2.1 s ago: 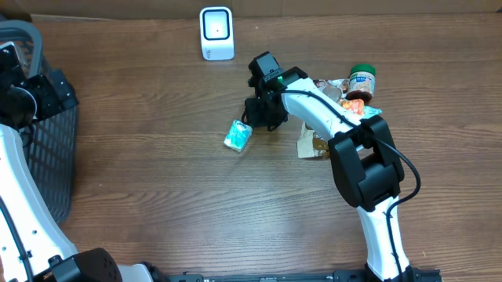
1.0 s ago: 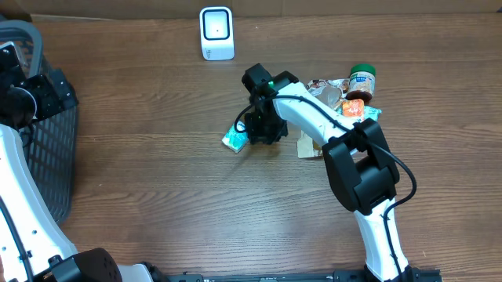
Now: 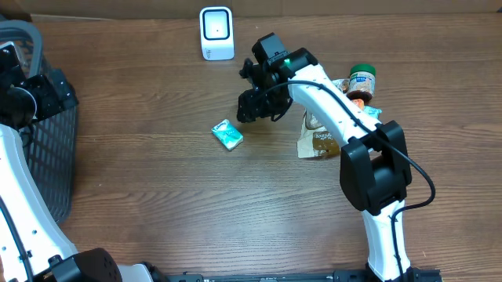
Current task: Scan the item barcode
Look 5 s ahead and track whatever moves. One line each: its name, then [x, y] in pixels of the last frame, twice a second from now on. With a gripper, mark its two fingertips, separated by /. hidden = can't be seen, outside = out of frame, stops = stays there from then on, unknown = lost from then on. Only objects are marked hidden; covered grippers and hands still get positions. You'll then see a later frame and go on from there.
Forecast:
teal tissue pack: [227, 135] [227, 135] [229, 133] [239, 119] [247, 84] [245, 71] [245, 69] [244, 68] [241, 65] [238, 55] [238, 11]
robot's right gripper: [239, 120]/[256, 115] [229, 140]/[241, 136] [235, 141]/[235, 141] [249, 127]/[249, 127] [258, 94]/[258, 94] [253, 83]/[253, 83] [253, 83]/[253, 83] [252, 83]/[252, 83] [251, 80]/[251, 80] [245, 75]/[245, 75] [244, 8]/[244, 8]

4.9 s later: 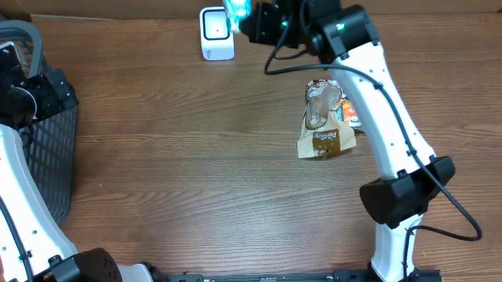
teal tissue pack: [238, 11] hidden hidden [230, 11] [294, 14] [359, 61] [349, 99] [350, 107] stops
robot's right gripper: [244, 25]/[244, 25] outside [230, 22]/[230, 22] [233, 23]/[233, 23] [328, 34]/[328, 34] [364, 81]/[364, 81] [353, 108]/[363, 109] [340, 89]/[369, 94] [340, 101]/[385, 103] [351, 59]/[400, 55] [353, 135]/[398, 124]

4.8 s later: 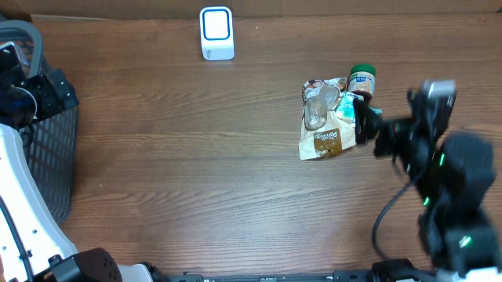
robot's left gripper: [29, 108]/[73, 89] [29, 108]/[73, 89] [28, 108]/[73, 89] [28, 108]/[73, 89] [29, 108]/[73, 88] [127, 78]/[174, 81] [125, 104]/[178, 114] [113, 111]/[170, 122] [132, 138]/[182, 148] [141, 158]/[185, 167] [139, 162]/[182, 169]
robot's right gripper: [355, 104]/[402, 96] [344, 157]/[385, 146] [336, 168]/[374, 155] stops

